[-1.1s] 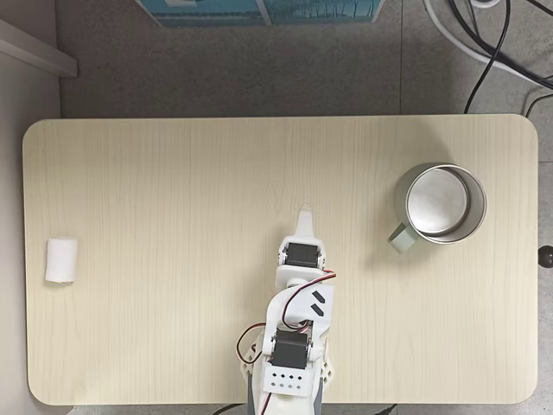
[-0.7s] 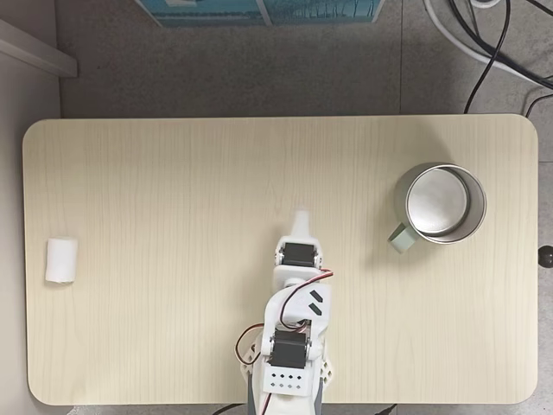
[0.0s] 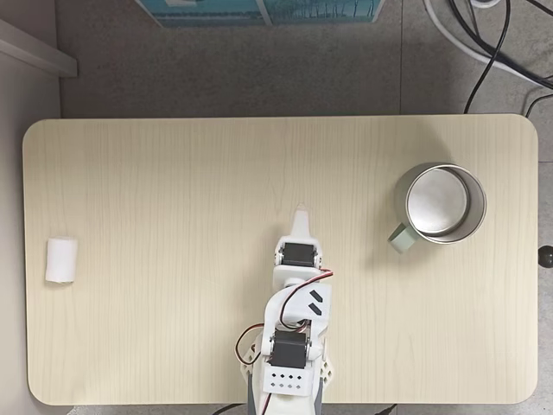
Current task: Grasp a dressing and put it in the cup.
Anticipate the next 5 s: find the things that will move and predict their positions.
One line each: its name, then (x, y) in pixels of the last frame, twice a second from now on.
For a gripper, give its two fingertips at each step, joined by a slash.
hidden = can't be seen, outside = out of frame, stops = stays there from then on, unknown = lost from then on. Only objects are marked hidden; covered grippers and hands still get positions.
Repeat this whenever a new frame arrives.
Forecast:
white gauze dressing roll: (61, 260) (61, 260) (61, 260) (61, 260) (61, 260) hidden (62, 260) (68, 258) (91, 226) (216, 203) (393, 213)
white robot gripper: (302, 208)/(301, 205) (306, 214)/(305, 211) (212, 229)/(223, 233) (111, 244)/(134, 256) (58, 247)/(89, 262) (51, 250)/(84, 267) (51, 255)/(84, 270) (55, 253)/(83, 267) (82, 219)/(100, 235) (213, 189)/(220, 210) (399, 198)/(392, 216)

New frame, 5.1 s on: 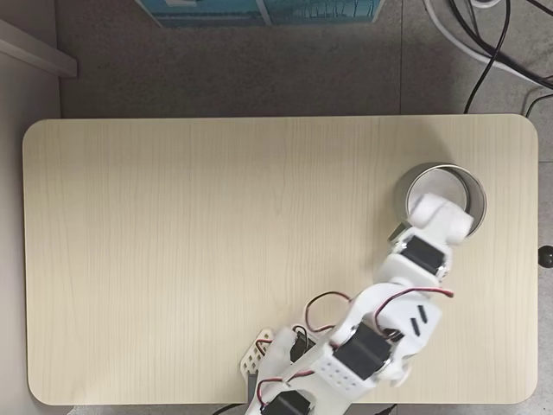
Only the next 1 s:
white gauze dressing roll: (442, 218) (469, 204) (441, 211)
white robot gripper: (449, 204)/(439, 220) (477, 192)/(464, 209) (482, 179)/(460, 207)

